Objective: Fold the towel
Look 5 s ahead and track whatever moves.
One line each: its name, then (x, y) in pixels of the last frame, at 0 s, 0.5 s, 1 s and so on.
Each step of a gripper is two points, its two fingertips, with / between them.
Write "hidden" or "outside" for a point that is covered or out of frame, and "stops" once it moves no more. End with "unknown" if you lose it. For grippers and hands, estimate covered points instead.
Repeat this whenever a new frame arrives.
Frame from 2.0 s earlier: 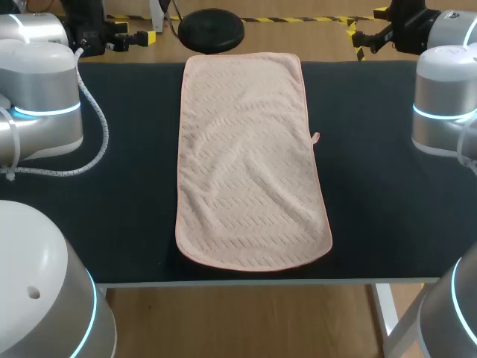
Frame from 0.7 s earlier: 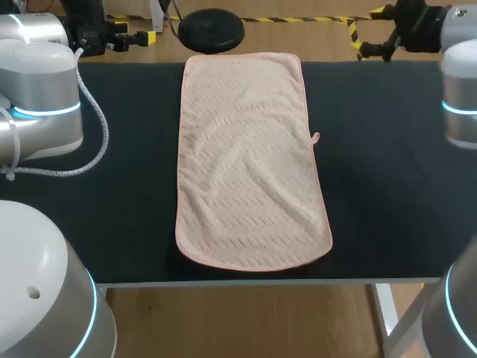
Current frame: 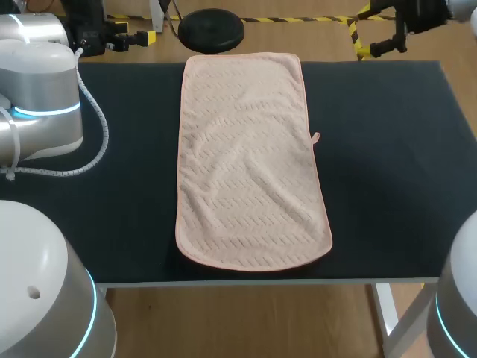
robot's right gripper: (355, 53)/(356, 21) (348, 65)/(346, 36) (331, 92)/(328, 64) (318, 122)/(315, 95) (309, 148)/(305, 122) (302, 152)/(299, 126) (301, 154)/(299, 130) (300, 156)/(298, 132) (300, 158)/(298, 134) (300, 154)/(298, 140) (300, 138)/(300, 138)

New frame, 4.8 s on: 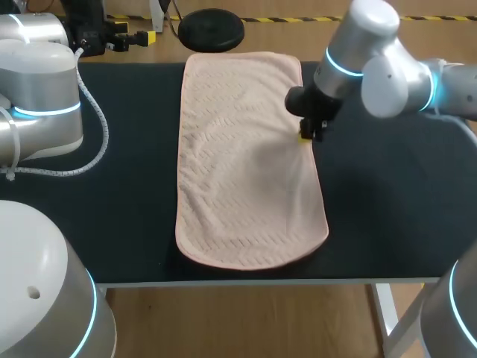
pink towel: (249, 162) (250, 160) (256, 158) (261, 156) (266, 154) (267, 148) stops
robot's left gripper: (129, 26)/(154, 34) (129, 26)/(154, 34) (129, 26)/(154, 34) (129, 26)/(154, 34) (129, 26)/(154, 34) (129, 26)/(154, 34) (129, 26)/(154, 34) (129, 26)/(154, 34) (132, 29)/(151, 42) (131, 32)/(139, 58) (141, 39)/(143, 62)
robot's right gripper: (299, 145)/(299, 141) (302, 129)/(302, 128) (307, 106)/(307, 106) (308, 85)/(308, 84) (305, 69)/(304, 68) (297, 62)/(297, 61) (287, 50)/(287, 49) (284, 50)/(283, 49) (284, 50)/(284, 50) (283, 52)/(283, 51) (281, 56)/(280, 55)

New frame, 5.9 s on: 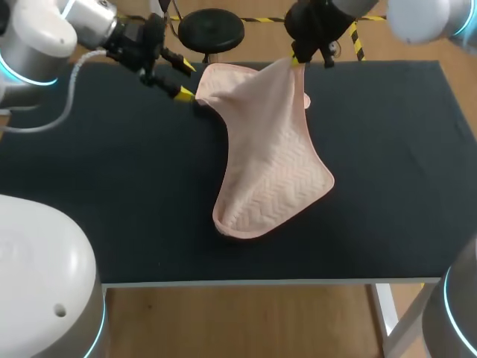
pink towel: (265, 148) (265, 148) (265, 149) (265, 149) (266, 149) (267, 149) (267, 148) (266, 147) (263, 145) (259, 141) (253, 126)
robot's left gripper: (195, 74)/(194, 96) (218, 98)/(215, 118) (229, 112)/(229, 131) (248, 115)/(249, 136) (249, 117)/(252, 139) (249, 120)/(252, 143) (253, 125)/(255, 142) (251, 129)/(251, 130) (235, 118)/(235, 119) (208, 91)/(209, 92) (192, 50)/(192, 51)
robot's right gripper: (291, 67)/(290, 66) (295, 75)/(294, 74) (295, 80)/(295, 79) (298, 81)/(298, 80) (302, 81)/(302, 80) (308, 82)/(307, 81) (308, 83)/(308, 82) (306, 82)/(305, 81) (308, 76)/(308, 75) (315, 77)/(314, 76) (320, 68)/(319, 67)

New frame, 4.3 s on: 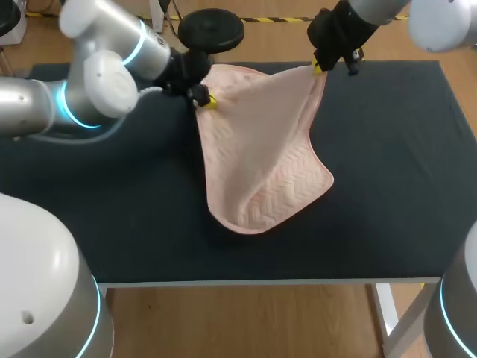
pink towel: (260, 144) (257, 136) (247, 110) (236, 82) (228, 72) (224, 84) (228, 89) (226, 113) (224, 119) (224, 130) (223, 141)
robot's left gripper: (216, 102)/(216, 103) (197, 65)/(198, 65) (182, 33)/(183, 34) (167, 2)/(167, 3) outside outside (148, 8)/(148, 10) (147, 25)/(148, 26) (144, 37)/(145, 39) (142, 44)/(142, 46) (143, 61)/(143, 62)
robot's right gripper: (313, 75)/(313, 74) (318, 77)/(317, 76) (318, 52)/(318, 51) (314, 34)/(314, 33) (312, 30)/(312, 29) (316, 36)/(315, 35) (319, 48)/(319, 47) (322, 69)/(321, 68) (319, 85)/(318, 84) (325, 94)/(324, 92) (325, 98)/(324, 97)

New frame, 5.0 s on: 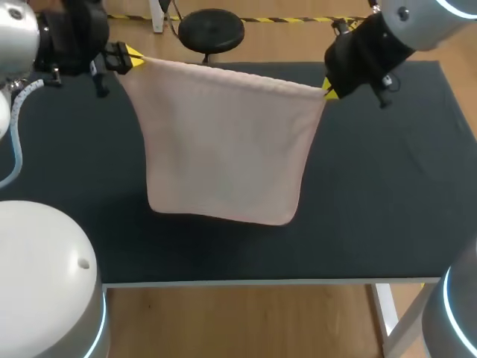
pink towel: (223, 141) (227, 136) (227, 125) (223, 119) (224, 118) (223, 119) (222, 117) stops
robot's left gripper: (143, 61)/(143, 62) (160, 56)/(160, 56) (167, 38)/(168, 38) (174, 33)/(175, 34) (182, 34)/(182, 35) (187, 38)/(188, 38) (190, 38)/(190, 38) (190, 36)/(190, 36) (190, 40)/(190, 40) (191, 46)/(191, 46) (186, 49)/(186, 50)
robot's right gripper: (325, 98)/(324, 97) (317, 94)/(316, 93) (308, 81)/(308, 80) (298, 75)/(298, 75) (293, 76)/(293, 76) (288, 80)/(288, 79) (288, 78)/(287, 78) (284, 78)/(283, 77) (281, 78)/(281, 78) (282, 74)/(282, 73) (281, 72)/(281, 71)

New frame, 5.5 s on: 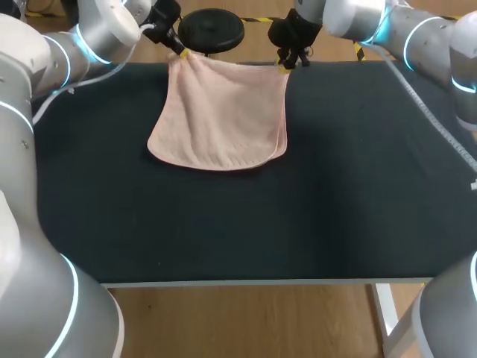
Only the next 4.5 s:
robot's left gripper: (183, 50)/(186, 53) (177, 40)/(192, 53) (176, 40)/(193, 54) (177, 40)/(193, 54) (178, 37)/(194, 52) (174, 43)/(182, 62) (161, 43)/(168, 61) (166, 41)/(174, 61) (173, 45)/(181, 63) (174, 45)/(181, 66)
robot's right gripper: (282, 75)/(279, 70) (284, 79)/(274, 57) (285, 78)/(274, 55) (285, 78)/(274, 55) (285, 77)/(273, 54) (276, 74)/(267, 51) (273, 76)/(268, 54) (278, 79)/(275, 57) (278, 83)/(276, 62) (279, 88)/(278, 67)

